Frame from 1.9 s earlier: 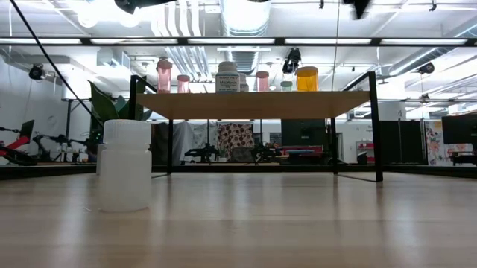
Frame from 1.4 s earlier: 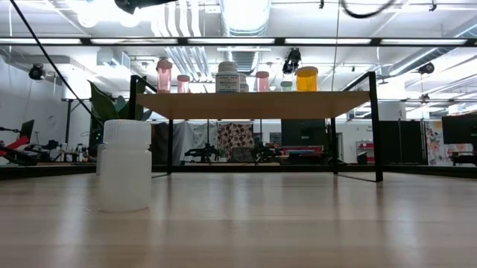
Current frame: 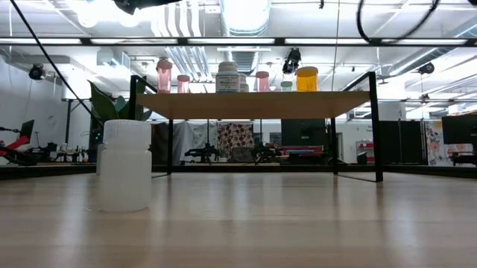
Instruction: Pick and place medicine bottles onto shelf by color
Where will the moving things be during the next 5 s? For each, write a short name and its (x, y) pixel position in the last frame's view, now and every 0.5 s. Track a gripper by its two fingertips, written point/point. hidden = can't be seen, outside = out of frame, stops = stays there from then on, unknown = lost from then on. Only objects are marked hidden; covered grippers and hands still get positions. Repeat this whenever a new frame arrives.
fish oil bottle with yellow cap: hidden hidden (281, 32) (296, 48) (294, 52) (305, 55) (307, 57) (309, 57) (309, 57) (314, 57) (331, 57)
robot's right gripper: outside outside/(416, 9) outside/(294, 9) (297, 18)/(302, 28) (295, 25)/(300, 34) (294, 26)/(300, 35) (295, 24)/(299, 31) (297, 24)/(298, 27) (295, 20)/(296, 21) (296, 34)/(297, 35) (291, 28)/(292, 29)

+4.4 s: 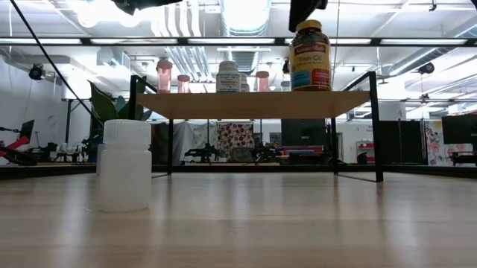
fish oil bottle with yellow cap: (310, 57) (328, 57) (332, 57) stops
plain white plastic bottle: (125, 166) (125, 166) (125, 166) (125, 166) (125, 166) (125, 166) (125, 166) (125, 166) (129, 166) (173, 80) (201, 35)
robot's left gripper: outside outside outside outside outside outside (138, 47)/(119, 21) (154, 125)/(112, 124) (147, 135)/(124, 136) (160, 66)/(147, 57) (206, 15)/(209, 5)
robot's right gripper: (290, 32)/(291, 33) (296, 30)/(296, 30) (284, 28)/(284, 29) outside outside outside outside outside (364, 2)/(364, 2) stops

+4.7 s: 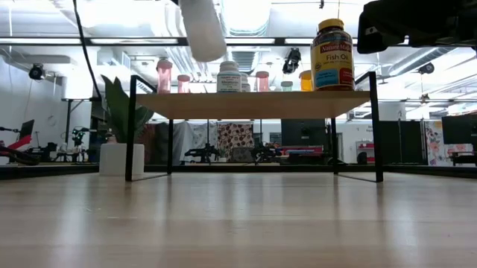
plain white plastic bottle: (201, 24) (201, 42) (202, 60) (202, 77) stops
robot's left gripper: (201, 14)/outside (206, 35)/(209, 27) (206, 61)/(209, 58) (201, 70)/(204, 66) (202, 71)/(206, 66) (196, 47)/(201, 35) outside outside outside outside outside

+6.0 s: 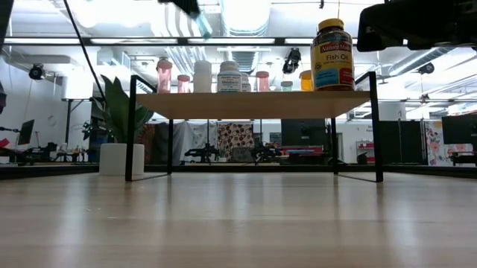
robot's left gripper: (196, 14)/(198, 10) (190, 74)/(191, 73) (180, 88)/(181, 87) (184, 88)/(185, 86) (184, 86)/(186, 85) (193, 24)/(195, 20) outside outside (123, 32)/(122, 31) (118, 53)/(117, 52) (119, 63)/(119, 63)
robot's right gripper: (363, 9)/(363, 9) (354, 15)/(354, 15) (350, 20)/(350, 20) (350, 20)/(350, 20) (350, 19)/(350, 19) (355, 4)/(355, 4) outside outside outside (387, 21)/(387, 21) (378, 47)/(378, 47)

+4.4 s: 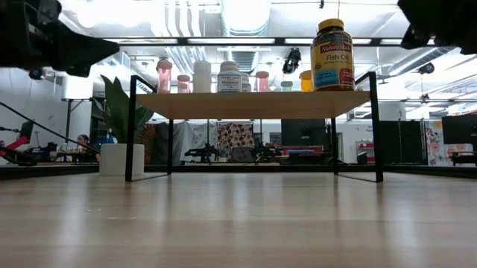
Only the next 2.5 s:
robot's left gripper: (118, 51)/(118, 50) (119, 61)/(118, 61) (120, 71)/(120, 71) (121, 81)/(120, 81) (122, 89)/(121, 89) (122, 97)/(121, 97)
robot's right gripper: (394, 12)/(394, 12) (378, 47)/(378, 47) (381, 67)/(381, 67) (369, 82)/(369, 82) stops

